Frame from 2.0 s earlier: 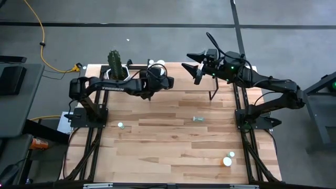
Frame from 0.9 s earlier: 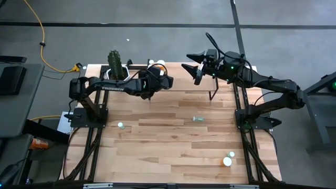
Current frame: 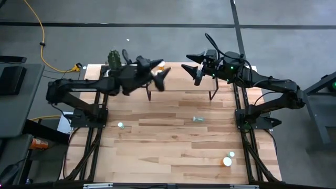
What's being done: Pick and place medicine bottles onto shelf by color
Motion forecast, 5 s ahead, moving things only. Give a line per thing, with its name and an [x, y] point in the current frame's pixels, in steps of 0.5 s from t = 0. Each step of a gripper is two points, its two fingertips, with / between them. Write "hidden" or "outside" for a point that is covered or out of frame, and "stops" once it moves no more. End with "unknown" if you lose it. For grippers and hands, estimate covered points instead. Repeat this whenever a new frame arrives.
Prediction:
robot's left gripper: [163, 59]/[170, 67] [152, 88]/[153, 100] [132, 87]/[132, 88] stops
robot's right gripper: [182, 65]/[186, 56] [179, 79]/[181, 71] [159, 88]/[159, 87] [159, 81]/[159, 81] [161, 79]/[161, 79] [188, 108]/[188, 108] [213, 141]/[213, 141] [222, 159]/[228, 156] [217, 174]/[228, 173] [218, 172]/[229, 171] [218, 171]/[230, 170]

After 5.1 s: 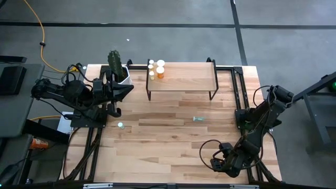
large orange pill bottle: hidden hidden hidden hidden hidden hidden hidden hidden hidden [190, 108] [175, 84]
robot's left gripper: [133, 86]/[133, 86] [133, 86]/[133, 86] [133, 86]/[133, 86] [133, 86]/[133, 86] [133, 86]/[133, 87] [133, 86]/[133, 86] [133, 85]/[133, 85] [133, 85]/[133, 85] [132, 81]/[132, 81] [131, 79]/[131, 79] [151, 82]/[151, 82]
robot's right gripper: [218, 171]/[230, 169] [217, 170]/[228, 168] [217, 170]/[228, 169] [218, 171]/[230, 170] [221, 164]/[233, 163] [222, 162]/[234, 161] [223, 162]/[233, 161] [222, 161]/[230, 161] [220, 165]/[227, 163] [191, 109]/[197, 105] [177, 85]/[182, 80]

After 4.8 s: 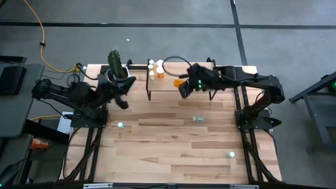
large orange pill bottle: [179, 83] [169, 87] [166, 79] [167, 82] [167, 84] [168, 83] hidden hidden hidden hidden hidden
robot's left gripper: [136, 77]/[136, 77] [165, 83]/[165, 83] [166, 83]/[166, 83] [162, 78]/[162, 78] [165, 83]/[165, 83] [159, 88]/[159, 88] [137, 68]/[137, 68] [139, 70]/[139, 70] stops
robot's right gripper: [180, 85]/[186, 82] [170, 88]/[174, 83] [168, 81]/[172, 76] [169, 84]/[172, 79] [167, 83]/[171, 77] [168, 80]/[172, 74] [158, 80]/[162, 74] [159, 79]/[164, 74] [159, 79]/[164, 74] [159, 80]/[164, 74] [158, 82]/[164, 74]

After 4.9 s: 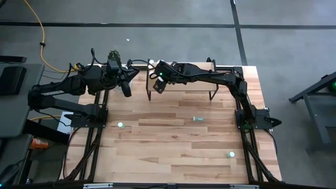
robot's left gripper: [139, 71]/[139, 71] [137, 70]/[137, 70] [137, 77]/[137, 77] [137, 88]/[137, 88] stops
robot's right gripper: [158, 81]/[164, 74] [172, 88]/[177, 80] [187, 100]/[193, 92] [195, 96]/[200, 92] [195, 97]/[199, 93] [188, 113]/[191, 106] [197, 125]/[200, 117] [195, 124]/[199, 116] [195, 121]/[200, 114] [196, 121]/[198, 113] [193, 122]/[195, 114]

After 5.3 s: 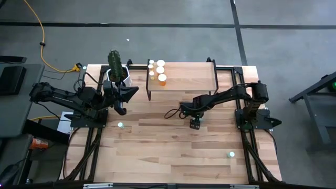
small green pill bottle: hidden hidden hidden hidden [184, 94] [174, 71] [170, 66] stops
robot's right gripper: [193, 122]/[195, 114] [193, 121]/[195, 115] [193, 119]/[194, 115] [197, 122]/[198, 119] [180, 93]/[182, 90] [171, 67]/[174, 65] [167, 65]/[170, 63] [168, 65]/[171, 63] [168, 65]/[171, 63] [168, 67]/[172, 64] [170, 68]/[177, 63]

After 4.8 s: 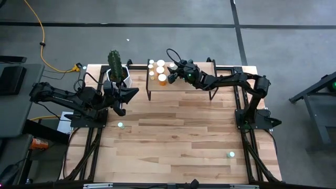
small green pill bottle: [230, 154] [230, 154] [230, 154] hidden hidden hidden hidden hidden [172, 90] [169, 86] [169, 86]
robot's left gripper: [139, 89]/[139, 89] [139, 89]/[139, 89] [139, 89]/[139, 89] [138, 89]/[138, 89] [138, 89]/[138, 89] [138, 89]/[138, 89] [138, 89]/[138, 89] [145, 89]/[145, 89] [163, 85]/[163, 85] [166, 85]/[166, 85] [168, 89]/[168, 89]
robot's right gripper: [167, 67]/[173, 63] [178, 76]/[183, 71] [215, 131]/[220, 127] [234, 153]/[243, 151] [229, 156]/[239, 154] [230, 157]/[235, 155] [226, 156]/[230, 155] [192, 110]/[194, 108] [174, 93]/[176, 90] [170, 89]/[172, 86] [168, 87]/[169, 84]

